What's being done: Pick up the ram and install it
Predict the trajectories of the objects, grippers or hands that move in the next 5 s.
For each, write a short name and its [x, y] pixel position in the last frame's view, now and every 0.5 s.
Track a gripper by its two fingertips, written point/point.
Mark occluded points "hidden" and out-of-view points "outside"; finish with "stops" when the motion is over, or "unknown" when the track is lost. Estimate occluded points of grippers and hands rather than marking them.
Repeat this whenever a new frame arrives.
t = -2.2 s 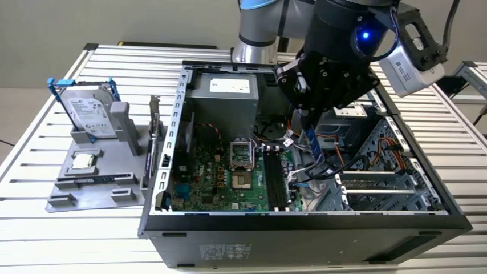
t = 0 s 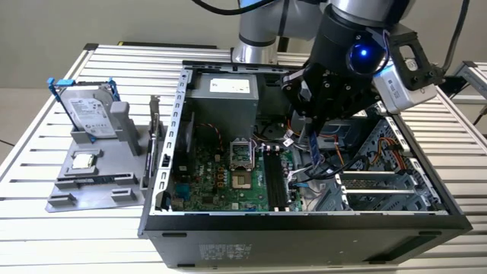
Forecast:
blue RAM stick: [310, 137] [310, 140] [309, 143] [308, 146] [306, 149] [305, 152] [304, 155] [302, 157] [297, 161] [292, 164] [286, 167]
gripper: [313, 132]/[313, 132] [312, 135]/[312, 135] [311, 137]/[311, 137] [309, 140]/[309, 140] [307, 144]/[307, 144] [306, 147]/[306, 147] [305, 150]/[305, 150] [303, 153]/[303, 153] [299, 156]/[299, 156] [291, 158]/[291, 158] [288, 160]/[288, 160]

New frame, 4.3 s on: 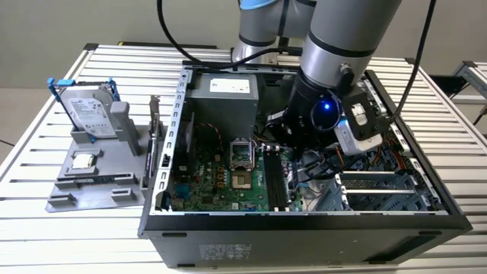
blue RAM stick: [294, 163] [288, 166] [285, 168] [284, 169] [284, 170] [284, 171] [283, 172] stops
gripper: [294, 158]/[294, 158] [288, 160]/[288, 160] [287, 162]/[287, 162] [286, 163]/[286, 163] [285, 165]/[285, 165] [284, 166]/[284, 166] [286, 168]/[286, 168] stops

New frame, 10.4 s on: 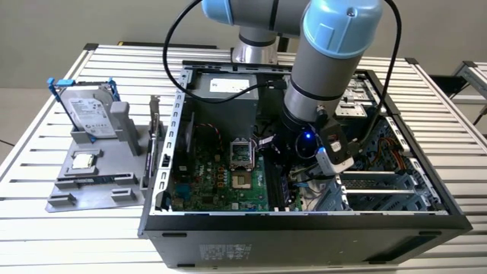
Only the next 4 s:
gripper: [284, 172]/[284, 172] [284, 172]/[284, 172] [284, 172]/[284, 172] [284, 172]/[284, 172] [285, 172]/[285, 172] [285, 173]/[285, 173] [284, 173]/[284, 173] [307, 170]/[265, 169] [308, 166]/[266, 165]

